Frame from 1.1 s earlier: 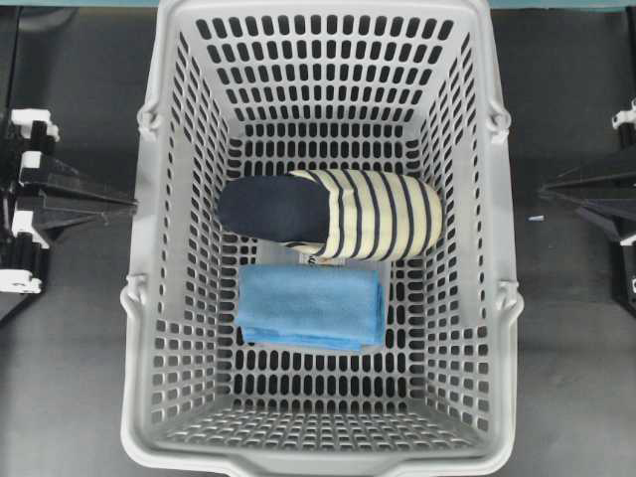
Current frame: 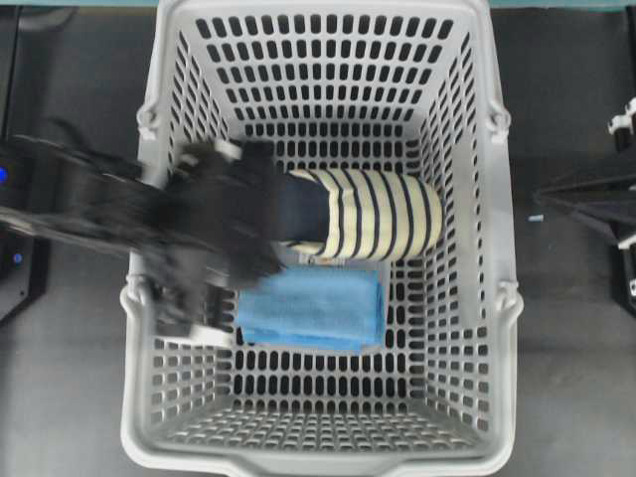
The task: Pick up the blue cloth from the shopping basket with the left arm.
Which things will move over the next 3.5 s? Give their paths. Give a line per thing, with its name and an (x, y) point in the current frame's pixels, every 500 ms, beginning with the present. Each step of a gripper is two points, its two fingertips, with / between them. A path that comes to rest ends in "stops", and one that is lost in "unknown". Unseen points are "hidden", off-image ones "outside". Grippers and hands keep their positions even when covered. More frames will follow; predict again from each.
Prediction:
blue cloth: (310, 307) (310, 307) (309, 308) (307, 311) (304, 296) (302, 277) stops
robot's left gripper: (311, 269)/(310, 277) (358, 265)/(349, 340) (352, 283)/(344, 350) (341, 308)/(339, 323) (357, 286)/(355, 305) (356, 261)/(354, 281) stops

